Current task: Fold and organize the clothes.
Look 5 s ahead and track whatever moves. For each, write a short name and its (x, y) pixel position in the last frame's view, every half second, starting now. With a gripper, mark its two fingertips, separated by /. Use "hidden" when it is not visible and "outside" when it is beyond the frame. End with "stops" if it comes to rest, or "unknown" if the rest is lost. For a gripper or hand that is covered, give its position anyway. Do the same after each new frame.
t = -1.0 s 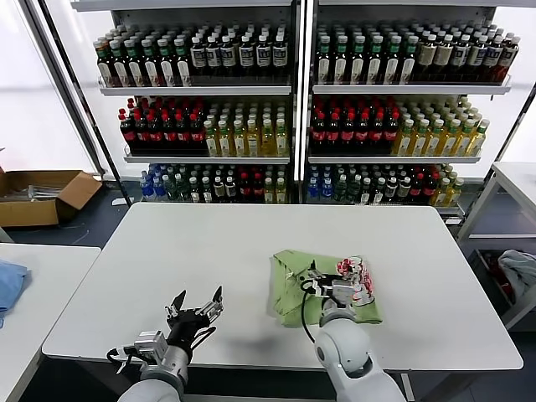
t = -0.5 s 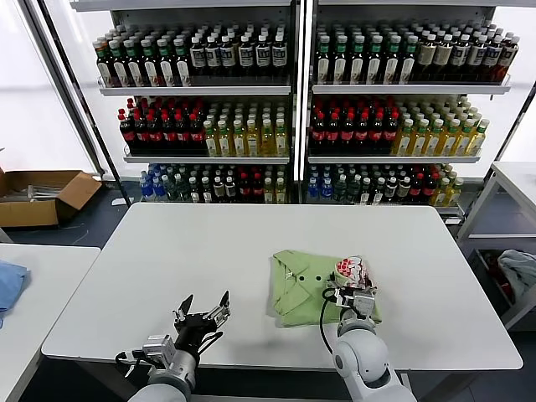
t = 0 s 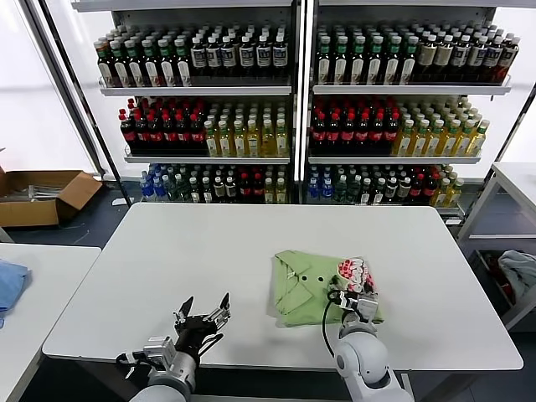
robot's left gripper: (194, 298)/(227, 294) (201, 301)/(233, 298) (199, 302)/(233, 299) (198, 306)/(232, 304) (200, 307)/(234, 304) (193, 302)/(227, 299) (175, 288)/(210, 285) (162, 278)/(198, 273) (159, 272)/(195, 267) (155, 268)/(192, 264) (162, 269)/(199, 266)
robot's right gripper: (365, 285)/(335, 278) (366, 279)/(335, 272) (365, 268)/(334, 262) (365, 264)/(335, 257) (358, 267)/(330, 259) (361, 258)/(332, 250) (414, 267)/(379, 265) (441, 274)/(403, 271) (444, 280)/(405, 277) (449, 281)/(409, 278) (453, 285)/(412, 282)

